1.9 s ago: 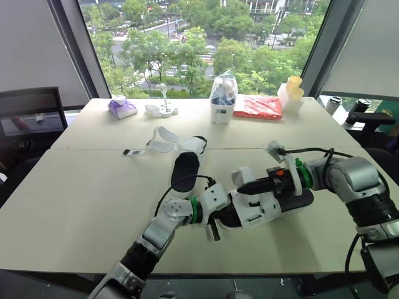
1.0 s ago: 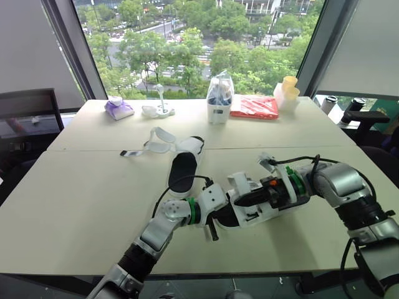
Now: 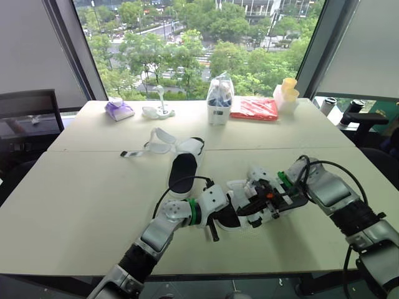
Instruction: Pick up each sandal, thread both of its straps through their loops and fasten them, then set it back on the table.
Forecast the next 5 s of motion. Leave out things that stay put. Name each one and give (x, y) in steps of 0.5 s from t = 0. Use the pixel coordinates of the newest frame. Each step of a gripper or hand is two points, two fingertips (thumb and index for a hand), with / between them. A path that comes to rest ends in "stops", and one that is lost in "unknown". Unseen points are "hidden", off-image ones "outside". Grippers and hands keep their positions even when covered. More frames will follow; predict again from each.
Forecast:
left gripper: (240, 209)/(240, 212) (241, 208)/(241, 211) (241, 206)/(241, 209) (237, 199)/(237, 202) stops
right gripper: (236, 214)/(237, 211) (255, 219)/(256, 211) (267, 226)/(269, 214) (253, 238)/(259, 226) (254, 244)/(258, 237) (255, 250)/(256, 248) (251, 228)/(253, 226) (248, 206)/(249, 205) (247, 202)/(248, 199) (251, 224)/(252, 217) (255, 246)/(255, 236)

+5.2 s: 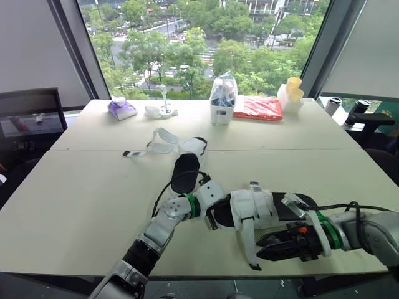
right gripper: (256, 255)/(256, 243) (260, 244)/(261, 232) (264, 232)/(266, 222) (260, 243)/(261, 234) (246, 235)/(247, 233) (233, 195)/(234, 194) (233, 179)/(235, 178) (224, 202)/(225, 187) (225, 208)/(224, 191) stops

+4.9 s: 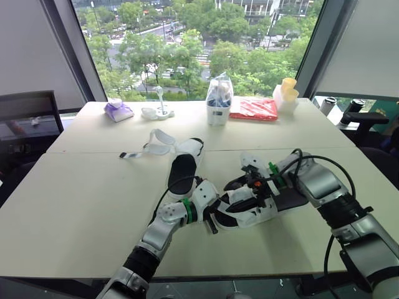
left gripper: (233, 202)/(233, 205) (233, 202)/(233, 205) (233, 202)/(233, 205) (233, 202)/(233, 205) (234, 203)/(234, 206) (234, 203)/(234, 206) (234, 202)/(234, 205) (233, 201)/(233, 204) (233, 202)/(233, 205) (224, 201)/(224, 204) (216, 200)/(216, 202)
right gripper: (225, 211)/(223, 189) (225, 210)/(223, 194) (225, 210)/(222, 199) (226, 209)/(223, 200) (226, 208)/(225, 197) (227, 204)/(227, 193) (228, 195)/(228, 188) (228, 186)/(229, 184) (233, 177)/(246, 170) (247, 176)/(258, 169) (256, 180)/(265, 174)

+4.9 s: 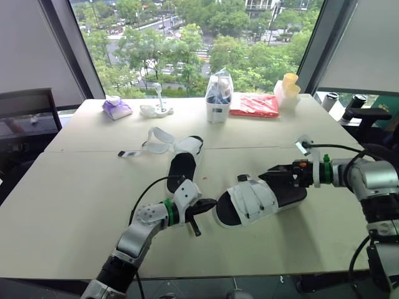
white and black strap sandal: (260, 201) (259, 200) (270, 176) (284, 158) (289, 157) (271, 160) (242, 169) (234, 171) (235, 171) (233, 170) (246, 164)
white and black strap sandal: (183, 164) (183, 164) (183, 164) (183, 164) (179, 163) (176, 163) stops
left gripper: (216, 201)/(216, 203) (214, 198)/(214, 200) (213, 190)/(213, 192) (214, 183)/(214, 185) (213, 182)/(213, 184) (188, 167)/(188, 169) (161, 163)/(161, 165) (154, 170)/(154, 172) (150, 168)/(150, 170) (156, 164)/(156, 166) (161, 163)/(161, 165)
right gripper: (257, 176)/(267, 170) (252, 195)/(257, 192) (254, 172)/(257, 172) (271, 143)/(273, 144) (279, 135)/(282, 135) (254, 141)/(263, 140) (223, 149)/(240, 141) (221, 152)/(241, 135) (225, 160)/(242, 145) (228, 160)/(238, 152) (241, 150)/(247, 146)

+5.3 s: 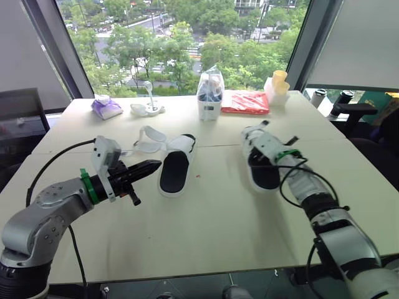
white and black strap sandal: (261, 158) (272, 164) (279, 167) stops
left gripper: (161, 162)/(161, 164) (165, 162)/(165, 164) (167, 163)/(167, 165) (165, 165)/(165, 167) (163, 169)/(163, 171) (146, 166)/(146, 168) (136, 159)/(141, 166) (136, 147)/(153, 167) (148, 144)/(164, 165) (164, 139)/(176, 156) (175, 138)/(181, 148)
right gripper: (252, 143)/(257, 140) (261, 148)/(272, 141) (260, 153)/(276, 140) (243, 158)/(264, 138) (222, 158)/(237, 145) (205, 159)/(219, 145) (195, 159)/(208, 145) (198, 158)/(209, 144) (203, 164)/(214, 147) (205, 175)/(214, 156) (206, 178)/(215, 161)

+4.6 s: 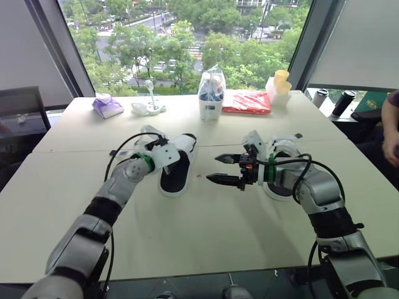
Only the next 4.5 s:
white and black strap sandal: (176, 163) (177, 163) (178, 189) (179, 211) (178, 215) stops
left gripper: (167, 138)/(179, 154) (177, 138)/(181, 146) (188, 171)/(190, 176) (198, 198)/(196, 200) (198, 201)/(196, 203) (161, 167)/(170, 176) (114, 123)/(137, 142) (116, 129)/(139, 142) (118, 135)/(140, 141) (140, 148)/(160, 157)
right gripper: (206, 177)/(214, 158) (206, 179)/(216, 161) (211, 178)/(220, 161) (216, 179)/(224, 163) (220, 188)/(226, 171) (221, 186)/(226, 170) (221, 182)/(226, 167) (229, 168)/(235, 156) (236, 155)/(245, 145) (240, 157)/(250, 147)
human hand: (398, 156)/(397, 165) outside outside outside outside outside (398, 154)/(396, 159) (381, 141)/(375, 146) (363, 128)/(353, 132) (367, 128)/(357, 131)

